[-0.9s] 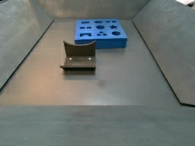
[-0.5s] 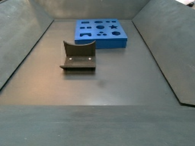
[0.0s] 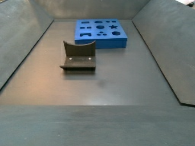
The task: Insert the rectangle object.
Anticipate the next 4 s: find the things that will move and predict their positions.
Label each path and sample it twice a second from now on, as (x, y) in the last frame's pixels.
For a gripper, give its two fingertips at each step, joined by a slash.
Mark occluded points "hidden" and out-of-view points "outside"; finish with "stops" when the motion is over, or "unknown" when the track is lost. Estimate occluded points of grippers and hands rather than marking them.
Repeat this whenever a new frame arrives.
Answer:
light blue rectangular peg: hidden hidden hidden (88, 0) (89, 1) (90, 8) (87, 11) (85, 12) (87, 16)
robot gripper: outside outside outside outside outside (90, 7)/(90, 5) (86, 11)/(87, 9) (84, 12)/(85, 10) (87, 16)/(87, 14)

